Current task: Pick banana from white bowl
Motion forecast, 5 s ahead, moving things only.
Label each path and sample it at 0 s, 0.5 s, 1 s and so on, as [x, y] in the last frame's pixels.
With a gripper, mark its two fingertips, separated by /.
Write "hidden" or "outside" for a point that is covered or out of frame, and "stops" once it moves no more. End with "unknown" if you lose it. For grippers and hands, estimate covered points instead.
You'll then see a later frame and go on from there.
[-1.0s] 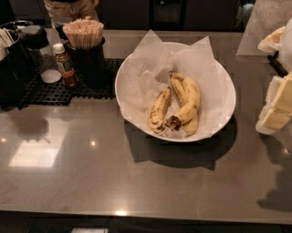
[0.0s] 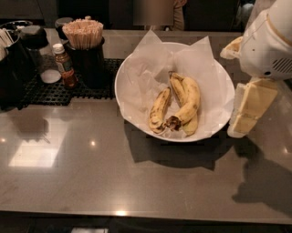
robot gripper: [222, 55]/[234, 135] [185, 60]/[206, 134] [175, 56]/[201, 125] [170, 53]/[203, 116] [164, 52]/[206, 110] [149, 40]/[197, 97] [154, 50]/[196, 107] [155, 62]/[198, 116] [156, 75]/[199, 125] [152, 81]/[195, 134] [152, 86]/[191, 135]

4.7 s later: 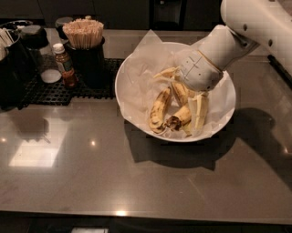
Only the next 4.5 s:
curved yellow banana: [189, 102] [189, 102] [186, 101] [180, 99] [178, 96] [179, 93] [179, 89] [161, 92] [163, 84] [163, 80]
white paper-lined bowl: [175, 92] [175, 92] [175, 91] [173, 88] stops
brown-spotted banana: [159, 110] [159, 110] [158, 110] [155, 103] stops
robot gripper: [151, 81]/[195, 134] [152, 89]/[188, 135] [157, 102]/[183, 132] [158, 105]/[173, 123] [161, 101]/[171, 115] [164, 94]/[174, 109] [167, 87]/[177, 102] [173, 72]/[182, 91] [181, 65]/[188, 88] [186, 63]/[192, 87]

